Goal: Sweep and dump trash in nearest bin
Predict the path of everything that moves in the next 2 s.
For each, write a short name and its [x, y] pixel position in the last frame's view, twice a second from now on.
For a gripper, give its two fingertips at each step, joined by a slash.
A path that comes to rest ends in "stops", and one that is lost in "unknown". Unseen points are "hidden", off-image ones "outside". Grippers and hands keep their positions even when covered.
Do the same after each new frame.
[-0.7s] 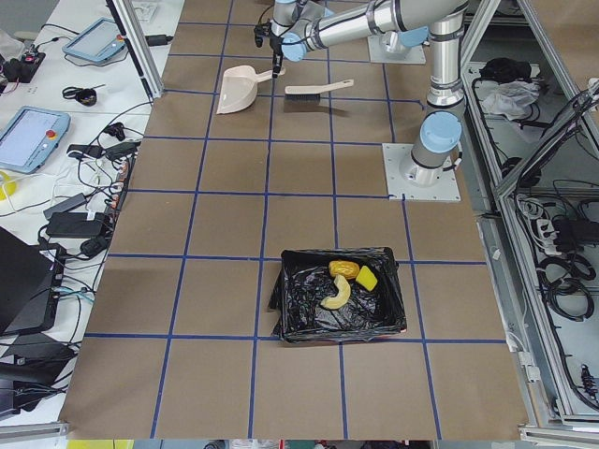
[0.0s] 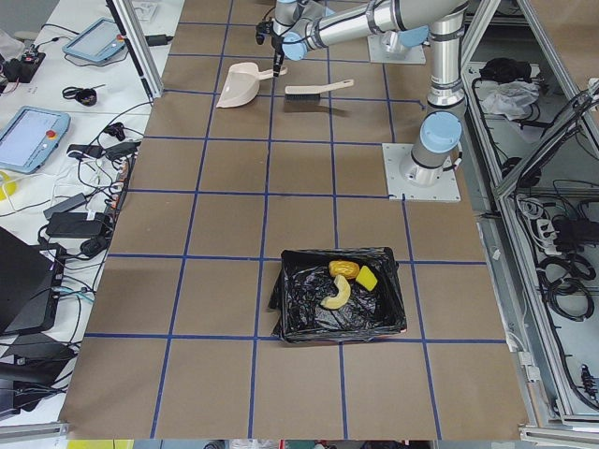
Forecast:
robot's left gripper: [276, 77]/[277, 71] [279, 78]/[282, 64] [274, 82]/[276, 66] [269, 90]/[269, 71] [274, 92]/[277, 73]

